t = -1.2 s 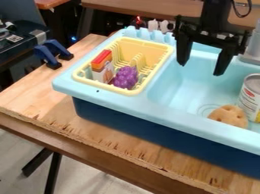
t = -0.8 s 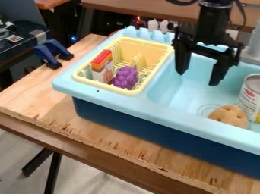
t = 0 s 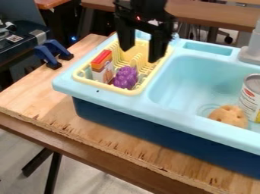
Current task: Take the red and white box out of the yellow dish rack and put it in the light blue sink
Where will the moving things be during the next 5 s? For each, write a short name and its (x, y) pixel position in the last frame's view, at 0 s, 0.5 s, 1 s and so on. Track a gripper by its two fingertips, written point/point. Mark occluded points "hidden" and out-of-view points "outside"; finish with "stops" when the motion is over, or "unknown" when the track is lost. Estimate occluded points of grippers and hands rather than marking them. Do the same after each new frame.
red and white box: (104, 71) (104, 71) (104, 71) (104, 71) (103, 70) (102, 69) (102, 68) (126, 43) (159, 26) (179, 47) (188, 66)
black robot gripper: (126, 50)/(154, 62) (98, 44)/(125, 53) (86, 45)/(113, 51) (92, 53)/(118, 58) (93, 57)/(116, 62) (92, 57)/(112, 61) (92, 56)/(107, 61) (117, 29)/(131, 33) (151, 11)/(166, 15) (171, 34)/(186, 38) (180, 54)/(195, 58)

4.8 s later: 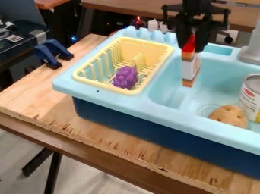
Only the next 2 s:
red and white box: (191, 60) (184, 75) (182, 78) (182, 77) (184, 78)
black robot gripper: (183, 48)/(199, 52) (176, 62)/(191, 66) (173, 70)/(191, 73) (164, 58)/(192, 59) (152, 49)/(183, 51)

